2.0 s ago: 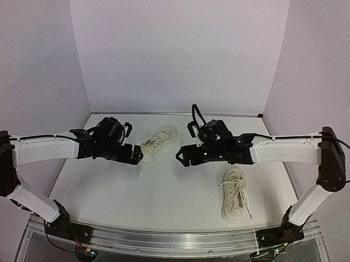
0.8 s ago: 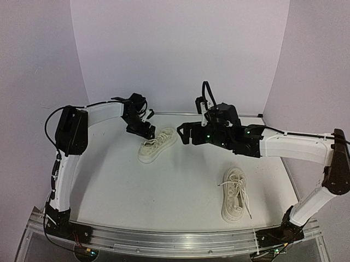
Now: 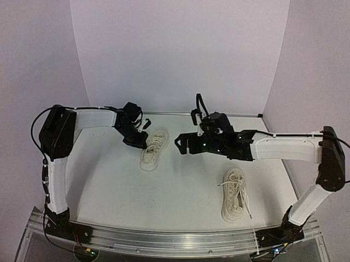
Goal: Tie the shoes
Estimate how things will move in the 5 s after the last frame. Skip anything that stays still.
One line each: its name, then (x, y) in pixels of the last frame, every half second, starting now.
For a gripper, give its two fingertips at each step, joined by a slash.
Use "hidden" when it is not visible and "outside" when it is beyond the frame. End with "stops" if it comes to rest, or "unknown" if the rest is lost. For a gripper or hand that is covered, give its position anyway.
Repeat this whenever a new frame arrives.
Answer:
white sneaker: (154, 150) (154, 156) (155, 159) (160, 166) (165, 179) stops
white shoelace: (153, 148) (153, 153) (154, 156) (159, 163) (165, 176) (165, 177) (165, 177) (165, 177) (166, 177) (168, 177) (171, 178)
left gripper: (144, 149)/(147, 147) (150, 151)/(153, 149) (156, 154)/(160, 151) (157, 165)/(162, 162) (165, 177)/(169, 174) (166, 176)/(170, 172) (169, 183)/(172, 180) (173, 184)/(175, 181) (175, 180)/(176, 177) (178, 176)/(179, 174) (184, 157)/(185, 154)
right gripper: (180, 150)/(174, 141) (177, 155)/(172, 149) (178, 153)/(172, 147) (183, 154)/(176, 148) (183, 165)/(177, 161) (185, 172)/(180, 168) (181, 174)/(177, 170) (180, 175)/(177, 172) (180, 175)/(177, 172) (181, 175)/(178, 172) (186, 174)/(182, 169)

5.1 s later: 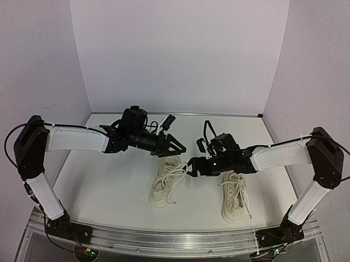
white shoelace: (172, 179) (170, 178) (172, 182) (172, 182) (172, 182) (172, 182) (171, 181) (169, 177) (166, 172) (163, 171) (163, 171)
left gripper: (185, 152)/(186, 149) (170, 135)/(171, 132) (163, 178)/(165, 176) (161, 184)/(164, 182) (178, 203)/(181, 200) (176, 206)/(179, 204) (171, 201)/(174, 199) (159, 169)/(161, 167) (147, 138)/(148, 135) (134, 145)/(135, 142) (132, 144)/(133, 142)
right gripper: (187, 174)/(183, 169) (184, 169)/(182, 164) (190, 156)/(189, 153) (193, 167)/(192, 164) (195, 165)/(194, 162) (201, 160)/(200, 157) (205, 157)/(203, 154) (197, 162)/(195, 158) (189, 166)/(186, 163) (169, 181)/(166, 178) (165, 183)/(162, 180)

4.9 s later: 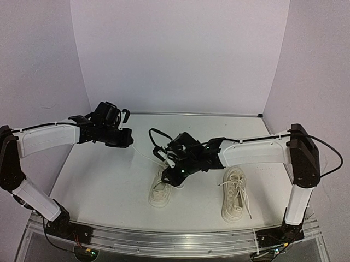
left gripper: (132, 144)/(133, 141) (131, 146)/(133, 143) (131, 146)/(133, 143) (131, 146)/(133, 143) (132, 147)/(134, 145) (132, 151)/(134, 148) (131, 156)/(133, 153) (131, 160)/(132, 158) (122, 148)/(123, 145) (110, 136)/(111, 134) (107, 137)/(107, 135)
right gripper: (165, 183)/(161, 180) (168, 184)/(165, 180) (172, 177)/(169, 173) (199, 172)/(197, 169) (198, 176)/(196, 173) (191, 177)/(189, 174) (184, 175)/(183, 172) (178, 173)/(177, 170) (206, 154)/(204, 151) (220, 134)/(219, 132) (208, 131)/(207, 128)

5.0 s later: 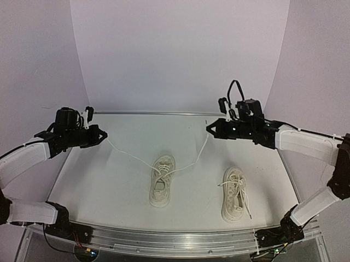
white shoelace: (163, 165) (151, 160) (146, 166) (148, 167) (151, 167) (152, 167) (153, 168) (154, 170) (155, 172) (157, 173) (160, 174)
left gripper: (107, 137)/(107, 135) (102, 132)/(102, 129) (102, 138)/(102, 135) (116, 137)/(117, 134) (133, 128)/(133, 125) (140, 128)/(140, 125) (146, 134)/(147, 131) (150, 147)/(152, 143) (155, 159)/(157, 155) (159, 171)/(162, 166) (164, 177)/(166, 174)
right gripper: (207, 131)/(206, 128) (136, 131)/(135, 128) (126, 151)/(125, 147) (156, 154)/(155, 150) (159, 169)/(158, 166) (163, 170)/(161, 167) (163, 168)/(161, 165) (163, 168)/(161, 165) (163, 168)/(161, 165) (163, 167)/(161, 165) (165, 165)/(164, 163)

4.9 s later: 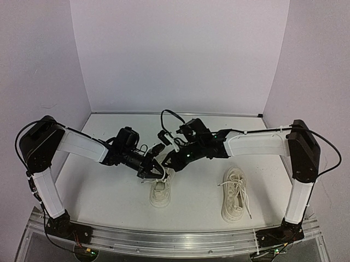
left gripper: (163, 179)/(165, 175) (168, 173)/(169, 170) (169, 168)/(171, 166) (170, 167)/(171, 164) (168, 165)/(169, 162) (159, 162)/(161, 158) (149, 177)/(151, 173) (139, 191)/(142, 187) (145, 190)/(149, 187) (144, 188)/(147, 187) (141, 169)/(143, 165)
right gripper: (163, 166)/(161, 164) (174, 162)/(173, 159) (174, 170)/(173, 167) (168, 177)/(167, 174) (167, 176)/(166, 172) (168, 175)/(167, 173) (170, 177)/(170, 174) (173, 179)/(172, 176) (173, 179)/(172, 176) (173, 178)/(173, 175) (189, 170)/(189, 167)

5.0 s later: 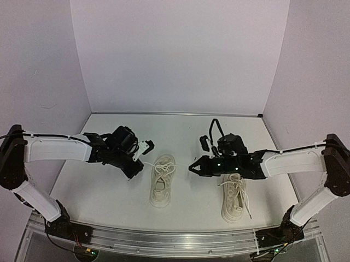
left gripper: (141, 169)/(143, 165) (130, 171)/(132, 167) (118, 173)/(120, 170) (114, 175)/(115, 172) (118, 176)/(124, 172) (128, 178)/(138, 169) (137, 184)/(147, 179) (145, 178)/(150, 177) (148, 173)/(151, 171) (149, 163)/(151, 160) (154, 160)/(156, 158)
right gripper: (189, 170)/(189, 167) (215, 176)/(214, 173) (229, 180)/(228, 177) (226, 178)/(225, 175) (210, 174)/(207, 167) (195, 156)/(188, 146) (197, 150)/(188, 139) (200, 154)/(190, 143) (199, 157)/(190, 147) (195, 164)/(185, 156) (184, 164)/(174, 158)

